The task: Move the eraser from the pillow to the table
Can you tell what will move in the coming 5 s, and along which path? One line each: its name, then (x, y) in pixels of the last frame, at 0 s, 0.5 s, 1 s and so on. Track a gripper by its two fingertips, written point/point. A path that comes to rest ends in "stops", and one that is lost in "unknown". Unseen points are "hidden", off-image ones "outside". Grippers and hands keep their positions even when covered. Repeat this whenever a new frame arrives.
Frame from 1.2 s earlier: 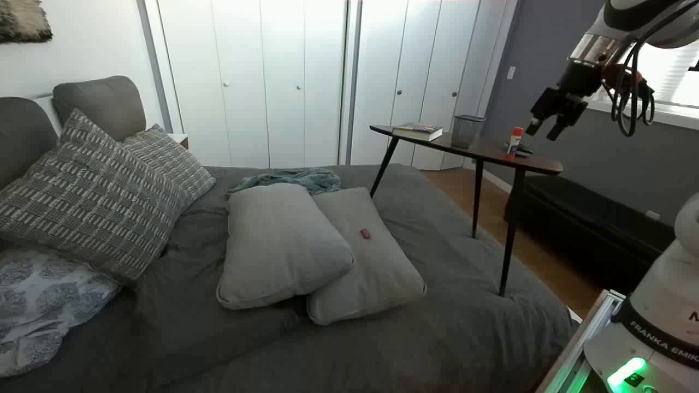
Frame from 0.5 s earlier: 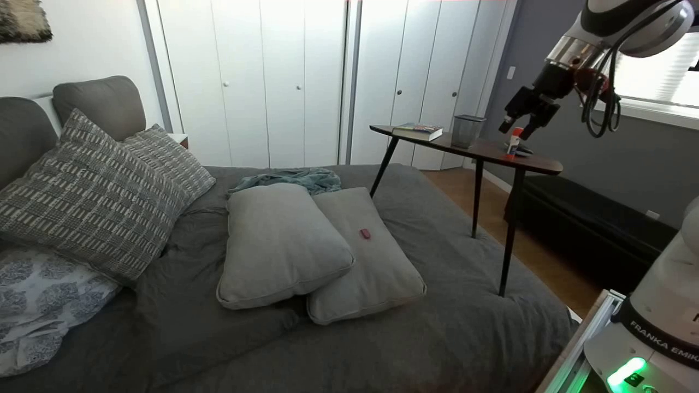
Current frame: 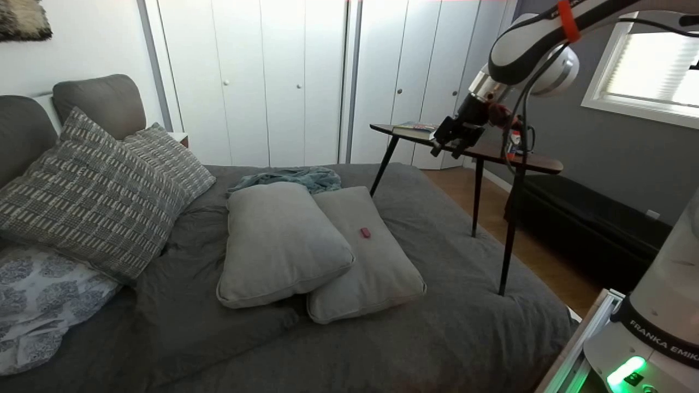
pink eraser: (366, 234) (366, 234) (366, 234) (366, 234) (366, 234) (366, 234) (365, 234) (371, 218) (385, 184) (399, 160) (407, 139)
gripper: (455, 158)/(436, 156) (430, 166)/(410, 165) (427, 171)/(407, 169) (410, 198)/(388, 200) (390, 215)/(368, 220) (380, 227)/(360, 232) (368, 231)/(355, 235) (361, 222)/(355, 223) (376, 183)/(371, 184) (406, 154)/(401, 154) (409, 136)/(403, 134)

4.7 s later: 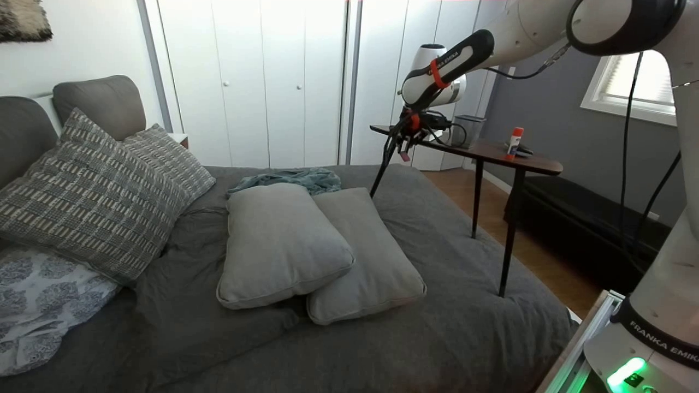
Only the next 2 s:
pink eraser: (404, 155) (409, 130) (415, 119) (424, 119) (422, 126)
gripper: (406, 152)/(400, 151) (412, 127)/(406, 125) (420, 115)/(415, 112) (431, 116)/(427, 113) (431, 119)/(426, 113)

